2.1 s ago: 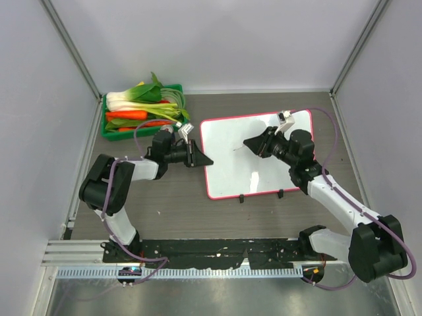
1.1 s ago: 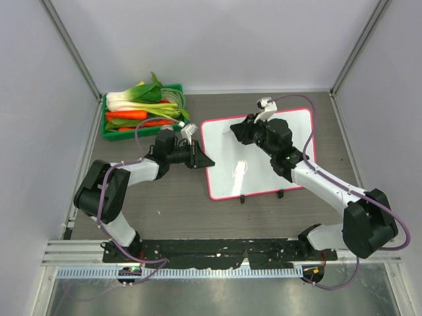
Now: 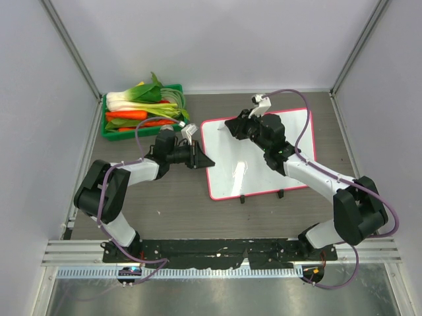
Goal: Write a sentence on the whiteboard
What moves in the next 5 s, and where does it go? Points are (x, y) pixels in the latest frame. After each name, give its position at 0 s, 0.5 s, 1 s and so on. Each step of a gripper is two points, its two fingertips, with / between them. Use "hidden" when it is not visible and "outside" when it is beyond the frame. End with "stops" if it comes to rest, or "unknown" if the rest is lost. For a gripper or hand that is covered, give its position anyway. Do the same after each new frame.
marker pen: (229, 126) (230, 131) (231, 135) (232, 132) (232, 127) (234, 130) (236, 133) (236, 131) (237, 126) (239, 126) (241, 128)
robot's right gripper: (227, 122)/(230, 121) (227, 125)/(230, 125) (230, 131)/(232, 131) (231, 127)/(234, 126) (231, 121)/(234, 121) (233, 126)/(236, 125) (235, 130)/(237, 130) (235, 128)/(238, 127) (236, 121)/(239, 121) (238, 122)/(241, 122) (239, 125)/(242, 125)

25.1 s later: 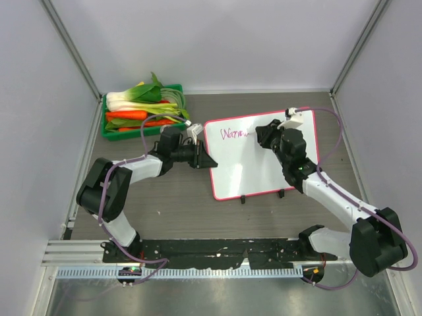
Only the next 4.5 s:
marker pen: (258, 131) (260, 124) (260, 121) (261, 124) (262, 132) (262, 132) (262, 128) (264, 127) (265, 129) (266, 132)
robot's right gripper: (258, 128)/(261, 128) (260, 121)/(263, 122) (260, 118)/(263, 119) (261, 122)/(264, 122) (262, 129)/(265, 130) (262, 128)/(264, 129) (262, 124)/(265, 124) (263, 123)/(266, 124) (265, 128)/(268, 128) (265, 129)/(268, 130)

